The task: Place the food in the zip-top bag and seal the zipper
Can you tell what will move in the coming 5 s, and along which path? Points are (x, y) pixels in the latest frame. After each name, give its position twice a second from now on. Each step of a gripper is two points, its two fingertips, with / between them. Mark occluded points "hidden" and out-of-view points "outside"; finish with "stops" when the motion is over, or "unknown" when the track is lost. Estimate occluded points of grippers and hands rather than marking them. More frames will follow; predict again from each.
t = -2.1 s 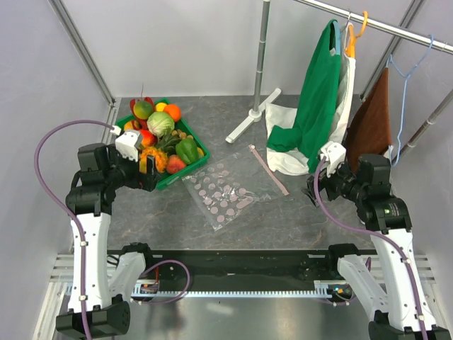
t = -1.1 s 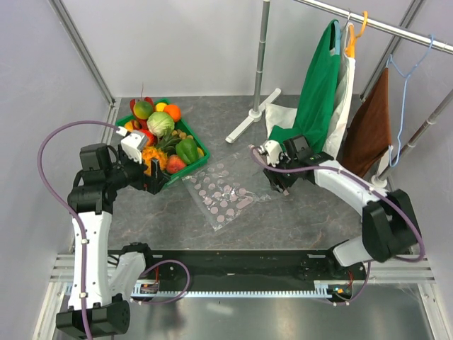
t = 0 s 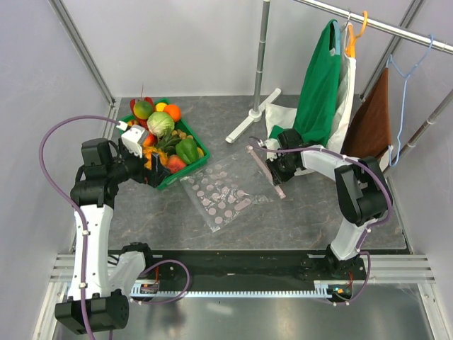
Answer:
clear zip-top bag with pink dots: (232, 188) (229, 182) (222, 159) (218, 163) (216, 164) (216, 165) (216, 167) (215, 169) (216, 172) (222, 175) (224, 173)
robot's left gripper: (149, 160)/(169, 170) (159, 158)/(176, 167) (211, 148)/(224, 151) (232, 147)/(246, 139) (225, 148)/(239, 140) (223, 141)/(233, 134) (225, 143)/(232, 138) (228, 147)/(232, 145) (233, 152)/(233, 152) (235, 158)/(235, 158) (232, 163)/(232, 163)
robot's right gripper: (274, 184)/(276, 183) (270, 167)/(270, 167) (266, 147)/(266, 147) (247, 156)/(247, 156) (247, 155)/(247, 155) (247, 155)/(247, 155) (248, 156)/(248, 156) (248, 156)/(248, 156) (237, 161)/(253, 147) (232, 162)/(240, 155) (244, 154)/(244, 154)

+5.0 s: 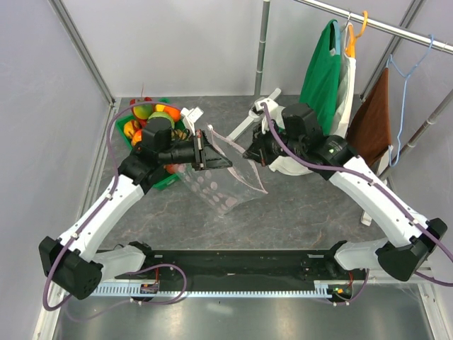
clear zip-top bag with pink dots: (223, 174) (259, 156) (277, 168) (271, 176) (268, 173) stops
robot's left gripper: (232, 163)/(232, 163) (235, 162)/(235, 162) (245, 169)/(246, 169) (212, 162)/(225, 163) (178, 151)/(200, 149) (177, 161)/(200, 155) (163, 145)/(185, 156) (185, 143)/(186, 168) (190, 140)/(178, 162) (192, 143)/(179, 162) (192, 144)/(182, 159)
robot's right gripper: (244, 154)/(244, 154) (290, 146)/(290, 146) (279, 161)/(279, 161) (261, 161)/(261, 161) (255, 160)/(255, 160) (256, 160)/(256, 160) (256, 160)/(256, 160) stops

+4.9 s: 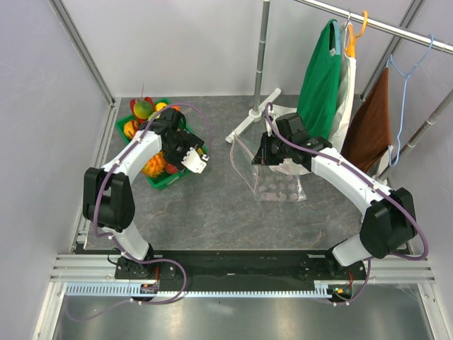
clear zip-top bag with pink dots: (266, 171) (266, 171) (266, 171) (267, 172) (266, 171) (267, 169) (262, 169) (259, 167) (260, 166) (255, 163) (256, 171)
green bell pepper: hidden hidden (214, 124) (242, 134) (238, 138) (237, 157) (246, 160) (261, 167) (265, 171) (262, 173) (264, 183)
robot's left gripper: (191, 143)/(181, 160) (194, 144)/(184, 160) (211, 116)/(208, 139) (235, 129)/(244, 142) (230, 137)/(242, 138) (226, 158)/(240, 159) (213, 153)/(228, 155) (216, 164)/(230, 163) (223, 158)/(236, 155) (235, 163)/(235, 163) (234, 170)/(234, 170)
robot's right gripper: (253, 162)/(253, 162) (254, 162)/(254, 162) (255, 161)/(255, 161) (248, 157)/(248, 157) (247, 150)/(247, 150) (246, 147)/(246, 147) (248, 147)/(248, 147) (249, 145)/(249, 145) (251, 148)/(251, 148) (257, 147)/(257, 147) (286, 150)/(286, 150)

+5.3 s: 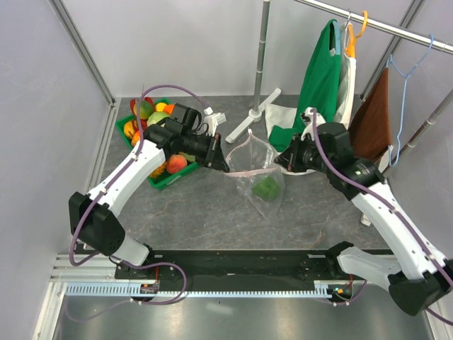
green bell pepper: (265, 188) (266, 187) (267, 187) (268, 187) (268, 187) (268, 187) (268, 187) (267, 187) (267, 186) (269, 187) (278, 187)
toy pineapple: (157, 155) (157, 155) (157, 155) (157, 155) (157, 155) (157, 154) (157, 149) (195, 136) (232, 138) (247, 150) (253, 169)
robot's left gripper: (229, 170)/(229, 170) (176, 132)/(196, 138) (156, 133)/(175, 143) (155, 139)/(173, 151) (161, 141)/(177, 154) (166, 145)/(172, 149) (166, 138)/(171, 142) (190, 102)/(195, 105) (253, 125)/(255, 130) (240, 127)/(244, 130) (228, 142)/(242, 149)
robot's right gripper: (276, 159)/(276, 159) (268, 158)/(268, 158) (268, 157)/(268, 157) (267, 157)/(267, 157) (267, 157)/(267, 157) (266, 157)/(266, 157) (266, 157)/(266, 157) (265, 156)/(265, 156) (262, 152)/(262, 152) stops

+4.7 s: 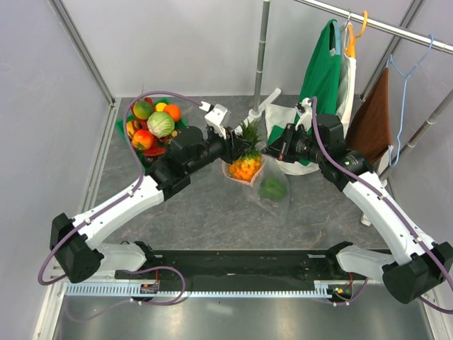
clear zip-top bag with pink dots: (259, 179) (259, 177) (259, 175) (250, 171) stops
green bell pepper: (273, 188) (282, 186) (277, 185) (250, 188) (249, 188) (252, 191) stops
toy pineapple: (246, 156) (260, 182) (259, 182) (248, 183) (249, 184) (255, 189) stops
red-orange bell pepper: (144, 140) (144, 140) (144, 140) (144, 140) hidden (144, 140) (144, 140) (144, 140) (143, 140) (140, 135) (210, 125)
robot's left gripper: (246, 139)/(250, 141) (207, 140)/(222, 147) (221, 168)/(230, 171) (235, 167)/(235, 167) (204, 151)/(215, 155) (131, 126)/(153, 128) (129, 129)/(149, 133) (133, 134)/(152, 137) (135, 137)/(153, 139) (134, 135)/(150, 137) (201, 115)/(212, 129)

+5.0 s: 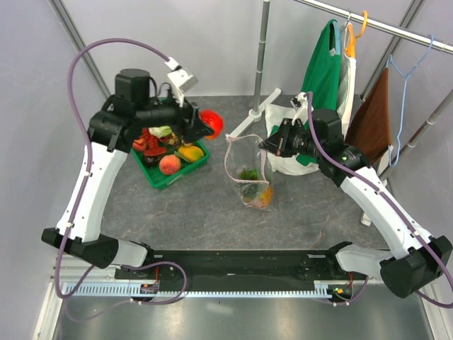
red-orange bell pepper: (209, 124) (250, 153) (246, 165) stops
peach: (170, 164) (170, 164) (170, 164) (170, 164) (170, 164) (170, 164) (170, 164) (167, 154) (215, 148) (246, 154) (244, 170)
robot's left gripper: (201, 115)/(213, 129) (244, 144)/(253, 158) (222, 131)/(239, 146) (154, 155)/(175, 157) (150, 170)/(171, 163) (157, 168)/(176, 160) (162, 169)/(181, 161) (158, 163)/(176, 157) (205, 128)/(223, 138) (239, 152)/(252, 169) (219, 134)/(237, 148)

